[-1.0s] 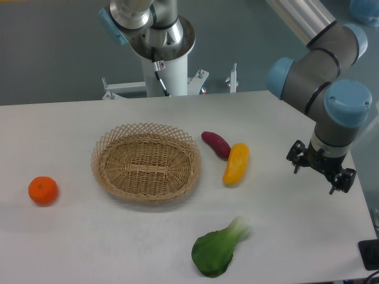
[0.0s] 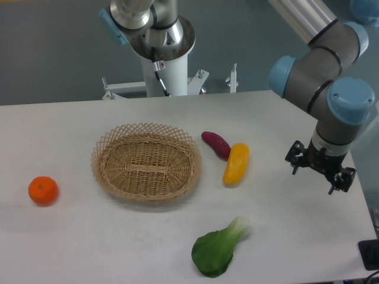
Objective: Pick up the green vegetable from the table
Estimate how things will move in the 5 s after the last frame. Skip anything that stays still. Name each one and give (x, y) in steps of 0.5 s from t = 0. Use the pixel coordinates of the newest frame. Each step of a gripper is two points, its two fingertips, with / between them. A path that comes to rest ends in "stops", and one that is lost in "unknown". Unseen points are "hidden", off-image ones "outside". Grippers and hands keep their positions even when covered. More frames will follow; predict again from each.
green bok choy: (218, 248) (218, 248) (218, 248) (218, 248) (218, 248) (217, 247) (214, 247) (215, 246) (228, 241) (262, 221) (278, 210)
gripper: (329, 191)/(296, 173) (320, 193)/(286, 177) (281, 211)/(249, 193) (255, 224)/(226, 204) (243, 231)/(216, 211) (240, 242)/(214, 221) (234, 238)/(214, 222) (226, 233)/(226, 233) (237, 228)/(236, 227) (272, 205)/(270, 204) (290, 194)/(287, 193)

